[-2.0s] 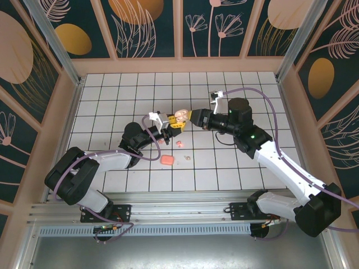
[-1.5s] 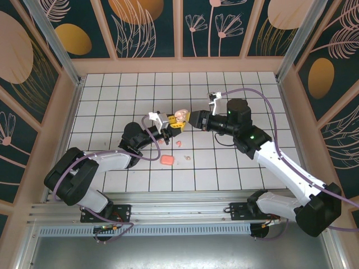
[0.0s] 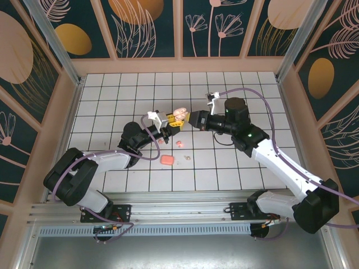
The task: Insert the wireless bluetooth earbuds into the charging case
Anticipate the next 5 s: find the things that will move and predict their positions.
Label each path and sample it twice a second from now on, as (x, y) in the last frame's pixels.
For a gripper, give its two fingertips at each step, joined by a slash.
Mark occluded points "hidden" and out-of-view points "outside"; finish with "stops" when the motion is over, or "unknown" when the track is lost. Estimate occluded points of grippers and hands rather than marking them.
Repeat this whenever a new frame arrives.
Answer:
pale pink charging case: (180, 114) (180, 115) (181, 115) (179, 117) (175, 120) (165, 122) (157, 121) stops
pale pink earbud: (187, 158) (187, 158) (187, 158) (187, 158) (187, 158) (187, 158) hidden (187, 158) (188, 158) (197, 158) (202, 157)
pale pink earbud: (178, 117) (178, 118) (179, 119) (178, 120) (173, 123) (164, 125) (156, 123) stops
robot's left gripper: (182, 118)/(184, 121) (182, 118)/(184, 122) (182, 119)/(184, 122) (182, 119)/(184, 122) (177, 124)/(179, 127) (166, 126)/(169, 128) (158, 123)/(160, 124) stops
robot's right gripper: (186, 117)/(189, 117) (183, 120)/(186, 120) (185, 117)/(189, 117) (189, 114)/(193, 114) (194, 133)/(201, 135) (193, 156)/(200, 159) (187, 158)/(195, 161) (186, 157)/(192, 159) (187, 156)/(191, 157) (194, 158)/(197, 157) (200, 147)/(207, 147)

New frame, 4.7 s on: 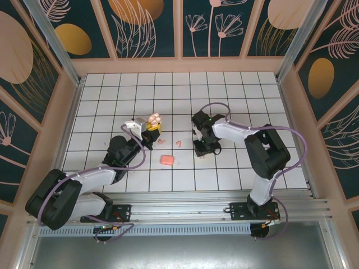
robot's right gripper: (200, 155)/(204, 154) (201, 151)/(208, 152) (198, 153)/(206, 155) (193, 150)/(199, 152) (192, 155)/(197, 156) (191, 156)/(198, 157) (200, 164)/(208, 166) (196, 158)/(202, 160) (194, 151)/(201, 152) (197, 154)/(203, 155) (196, 154)/(201, 156)

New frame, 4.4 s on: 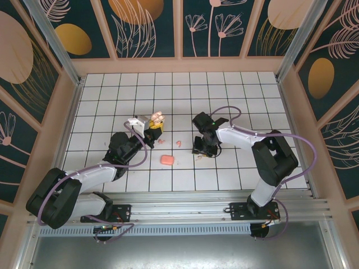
pale pink charging case: (157, 118) (157, 118) (157, 119) (157, 119) (157, 118) (157, 118) (158, 119) (166, 123) (171, 124) stops
pale pink earbud: (156, 120) (156, 121) (156, 121) (156, 121) (156, 120) (156, 120) (158, 121) (164, 125) (168, 127) stops
robot's left gripper: (159, 121)/(162, 123) (159, 121)/(162, 123) (159, 122)/(162, 123) (159, 122)/(162, 124) (159, 121)/(162, 123) (159, 121)/(161, 123) (159, 121)/(162, 123) (167, 126)/(169, 129) (174, 129)/(175, 132) stops
robot's right gripper: (196, 153)/(203, 155) (196, 155)/(202, 157) (193, 152)/(199, 154) (196, 152)/(202, 154) (195, 155)/(201, 157) (195, 156)/(199, 157) (196, 155)/(199, 156) (197, 133)/(200, 134) (192, 117)/(195, 117) (174, 118)/(177, 117) (170, 120)/(173, 118)

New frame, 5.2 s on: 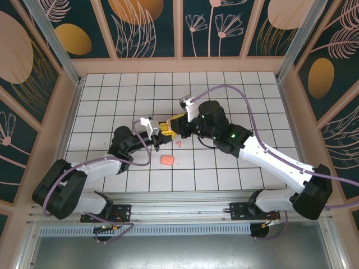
pale pink earbud: (169, 127) hidden hidden hidden hidden hidden hidden hidden hidden hidden (176, 130)
robot's right gripper: (170, 121)/(173, 119) (169, 122)/(172, 121) (171, 124)/(173, 122) (171, 125)/(173, 123) (171, 127)/(173, 124) (172, 129)/(174, 126) (173, 128)/(175, 125) (174, 130)/(176, 127) (175, 131)/(178, 127) (176, 129)/(180, 123) (179, 127)/(183, 120)

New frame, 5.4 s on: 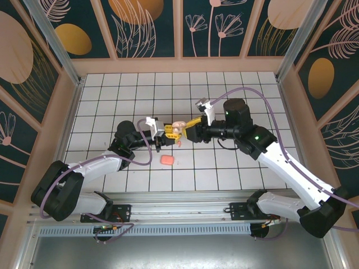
robot's right gripper: (183, 130)/(187, 126) (184, 128)/(190, 126) (180, 125)/(186, 124) (176, 124)/(182, 123) (175, 124)/(179, 123) (175, 124)/(179, 123) (178, 122)/(181, 122) (180, 122)/(185, 120) (187, 116)/(194, 114) (179, 121)/(184, 119) (179, 123)/(183, 121)

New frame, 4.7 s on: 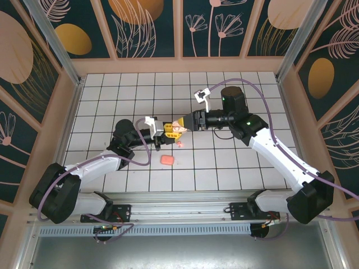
pale pink charging case: (178, 127) (180, 122) (182, 116) (197, 114) hidden hidden hidden (204, 136) stops
robot's left gripper: (180, 129)/(181, 133) (180, 129)/(181, 133) (182, 118)/(184, 121) (196, 118)/(198, 119) (208, 135)/(210, 135) (207, 139)/(209, 138) (203, 140)/(209, 139) (191, 132)/(204, 131) (159, 149)/(177, 149) (156, 158)/(173, 158) (157, 160)/(173, 161)
robot's right gripper: (179, 122)/(184, 120) (181, 125)/(185, 123) (208, 107)/(214, 109) (220, 114)/(226, 118) (228, 119)/(234, 123) stops

